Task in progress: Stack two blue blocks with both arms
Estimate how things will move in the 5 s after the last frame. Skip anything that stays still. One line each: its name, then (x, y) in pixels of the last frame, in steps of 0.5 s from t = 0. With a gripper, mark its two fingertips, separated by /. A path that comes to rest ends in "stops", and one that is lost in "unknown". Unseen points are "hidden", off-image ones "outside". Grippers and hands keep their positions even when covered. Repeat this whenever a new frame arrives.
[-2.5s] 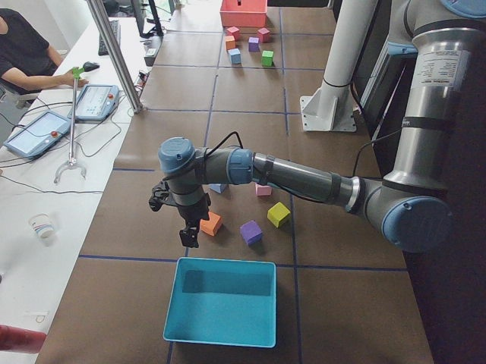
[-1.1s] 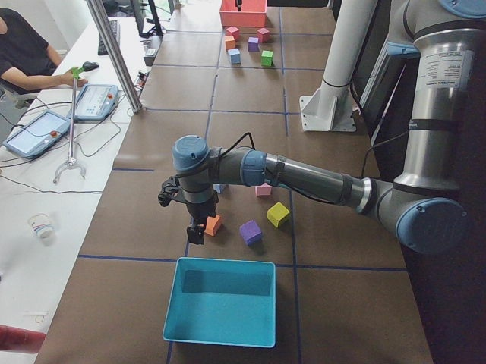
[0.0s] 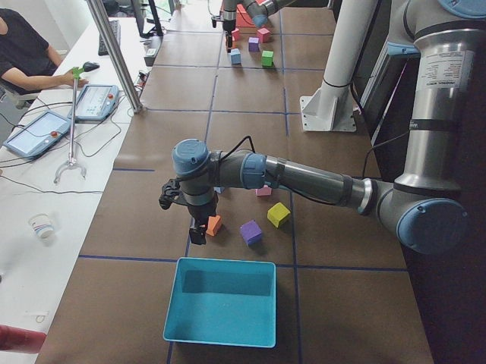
light blue block: (235, 56) (235, 56) (235, 57) (235, 58) (235, 59) (234, 74) (232, 91) (232, 104) (233, 106) stops
robot's right gripper: (230, 54)/(228, 47) (232, 59)/(230, 51) (235, 61)/(233, 53) (236, 63)/(235, 57) (235, 65)/(234, 61) (233, 89)/(235, 85) (230, 102)/(233, 97) (231, 110)/(233, 105) (233, 113)/(234, 107) stops

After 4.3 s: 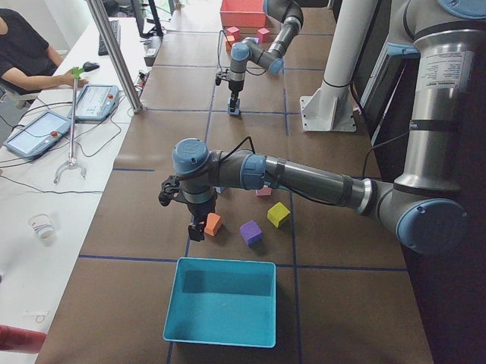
robot's left gripper: (202, 238)/(212, 214) (202, 238)/(212, 214) (202, 238)/(212, 213) (201, 227)/(211, 204) (206, 192)/(215, 173) (212, 179)/(224, 165) (209, 186)/(222, 173) (208, 188)/(221, 175) (209, 184)/(221, 171) (212, 185)/(223, 172) (213, 190)/(224, 177)
robot's right gripper: (233, 113)/(235, 107) (234, 114)/(236, 106) (233, 110)/(235, 101) (233, 76)/(236, 70) (231, 58)/(234, 53) (229, 48)/(231, 42) stops

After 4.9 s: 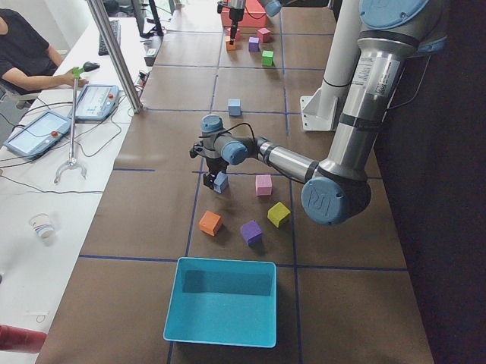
light blue block: (219, 182) (220, 160) (221, 137) (227, 117) (234, 99) stops
robot's left gripper: (213, 189)/(224, 176) (215, 187)/(223, 177) (216, 150)/(220, 140) (232, 117)/(234, 109) (232, 107)/(233, 99) stops

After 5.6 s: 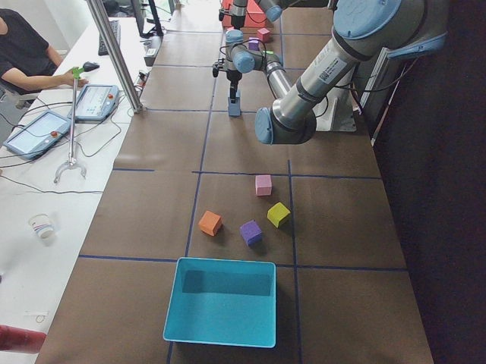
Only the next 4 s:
robot's left gripper: (234, 103)/(236, 93) (232, 90)/(234, 79) (211, 118)/(219, 106) (190, 174)/(203, 157) (190, 228)/(202, 204) (196, 244)/(207, 219) (196, 247)/(207, 222) (196, 252)/(206, 227) (196, 257)/(206, 231)
robot's right gripper: (234, 52)/(235, 44) (234, 49)/(235, 42) (230, 26)/(229, 18) (235, 9)/(232, 2) (240, 5)/outside stops

